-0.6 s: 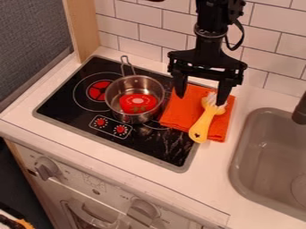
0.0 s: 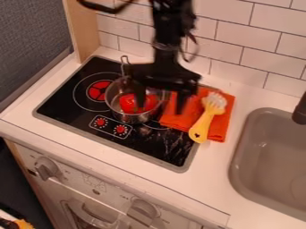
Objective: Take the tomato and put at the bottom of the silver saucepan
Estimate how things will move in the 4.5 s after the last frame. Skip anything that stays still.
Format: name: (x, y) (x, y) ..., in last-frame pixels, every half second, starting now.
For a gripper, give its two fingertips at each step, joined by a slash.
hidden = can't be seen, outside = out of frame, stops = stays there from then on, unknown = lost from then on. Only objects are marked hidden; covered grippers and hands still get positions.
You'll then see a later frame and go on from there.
red toy tomato half: (138, 104) (139, 104) (140, 104) (129, 102) (129, 102) (142, 75) (163, 96) (159, 122) (152, 143) (123, 146)
black robot gripper: (141, 108)/(179, 114) (126, 106)/(163, 110) (112, 104)/(147, 106) (112, 108)/(145, 108) (116, 103)/(141, 104) (128, 75)/(152, 75) (150, 90)/(176, 95) (147, 115)/(172, 123) (138, 138)/(168, 147) (136, 127)/(173, 141)

